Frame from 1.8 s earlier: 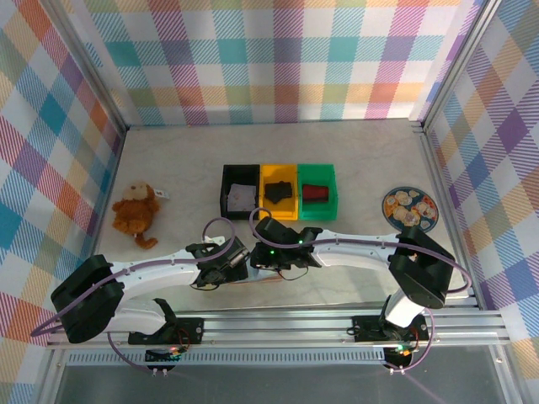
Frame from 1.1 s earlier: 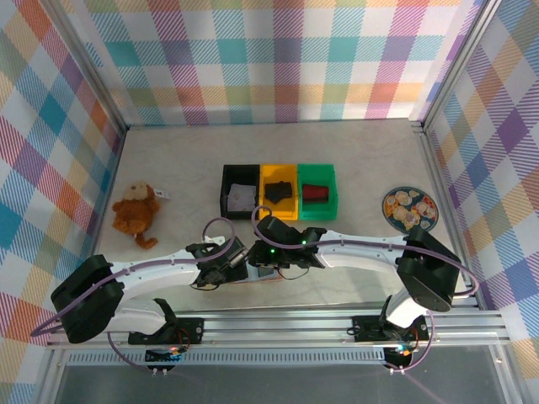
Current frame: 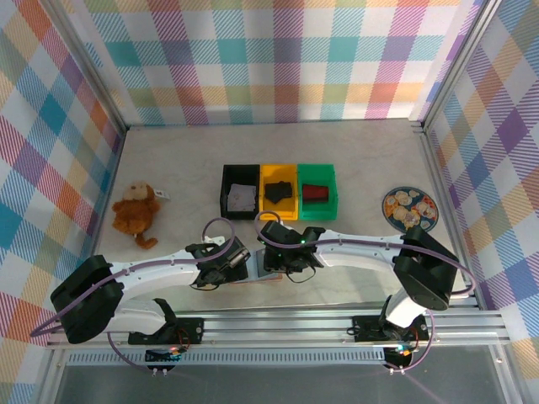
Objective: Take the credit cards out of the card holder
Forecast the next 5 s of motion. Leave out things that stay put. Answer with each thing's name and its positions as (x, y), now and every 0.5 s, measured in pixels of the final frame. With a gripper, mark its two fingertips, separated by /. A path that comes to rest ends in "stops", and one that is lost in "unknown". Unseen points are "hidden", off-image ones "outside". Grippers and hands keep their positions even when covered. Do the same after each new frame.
robot's left gripper: (212, 274)/(240, 271) (212, 274)/(240, 271) (212, 274)/(240, 271) (212, 274)/(240, 271) (212, 274)/(240, 271) (212, 273)/(240, 269) (209, 275)/(237, 270) (209, 275)/(237, 270) (209, 271)/(237, 266) (203, 273)/(231, 266) (190, 283)/(216, 273)
robot's right gripper: (270, 258)/(277, 258) (267, 259)/(274, 259) (272, 259)/(279, 259) (270, 259)/(276, 260) (257, 255)/(262, 256) (250, 260)/(257, 261) (249, 260)/(259, 260) (246, 259)/(258, 260) (245, 258)/(257, 258) (245, 258)/(257, 257) (236, 261)/(248, 260)

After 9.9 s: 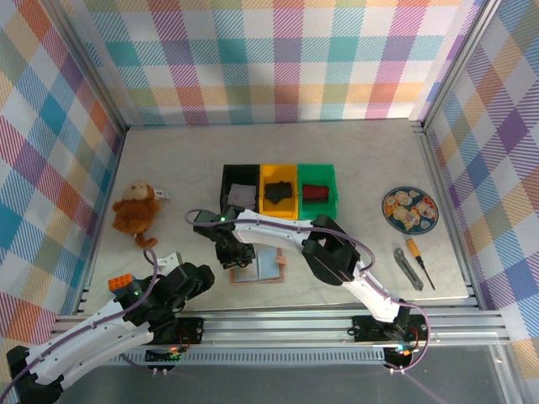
robot's left gripper: (182, 284)/(208, 273) (182, 284)/(208, 273) (182, 284)/(208, 273) (182, 284)/(208, 273) (182, 285)/(208, 274) (182, 285)/(208, 274) (193, 280)/(220, 272) (214, 271)/(242, 267) (223, 262)/(246, 256) (238, 259)/(259, 252) (244, 262)/(264, 254)
robot's right gripper: (233, 259)/(243, 256) (239, 261)/(247, 259) (240, 261)/(246, 259) (241, 260)/(245, 259) (243, 259)/(244, 259) (242, 253)/(242, 253) (249, 262)/(263, 257) (255, 260)/(271, 257) (257, 249)/(272, 249) (267, 246)/(279, 247) (270, 250)/(281, 251)

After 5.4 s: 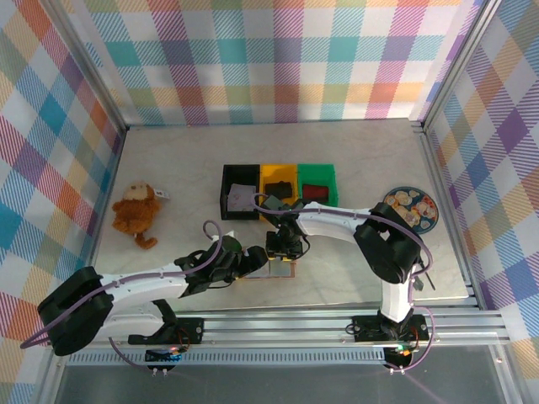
robot's left gripper: (248, 263)/(267, 255) (249, 258)/(267, 250) (245, 250)/(264, 242) (247, 251)/(267, 244) (251, 253)/(269, 245) (248, 254)/(267, 246) (248, 254)/(266, 246) (247, 255)/(265, 246) (225, 267)/(245, 258) (233, 266)/(252, 256) (239, 262)/(257, 252)

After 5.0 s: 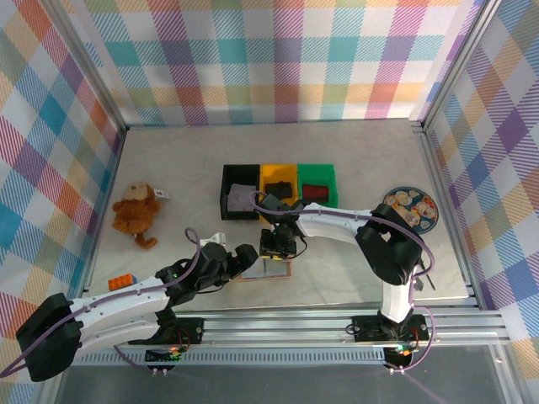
robot's left gripper: (239, 262)/(257, 252) (245, 262)/(261, 251) (245, 263)/(262, 252) (246, 263)/(264, 252) (248, 263)/(265, 252) (249, 262)/(267, 251) (251, 261)/(268, 250) (251, 260)/(268, 250) (252, 260)/(269, 251) (253, 259)/(270, 251) (260, 241)/(276, 239)

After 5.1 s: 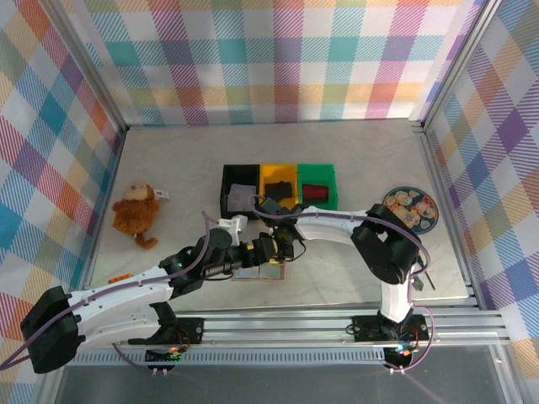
robot's left gripper: (260, 245)/(276, 243) (240, 252)/(259, 251) (245, 259)/(263, 258) (241, 262)/(260, 262) (241, 261)/(260, 261) (240, 264)/(260, 263) (245, 262)/(264, 261) (251, 260)/(270, 259) (269, 250)/(287, 250) (261, 251)/(280, 251) (229, 261)/(250, 258)
robot's right gripper: (264, 253)/(270, 254) (264, 253)/(270, 254) (264, 253)/(270, 254) (264, 253)/(270, 254) (264, 253)/(270, 254) (264, 253)/(270, 254) (264, 253)/(270, 254) (262, 252)/(269, 253) (270, 238)/(279, 240) (272, 239)/(280, 241) (261, 249)/(267, 250)

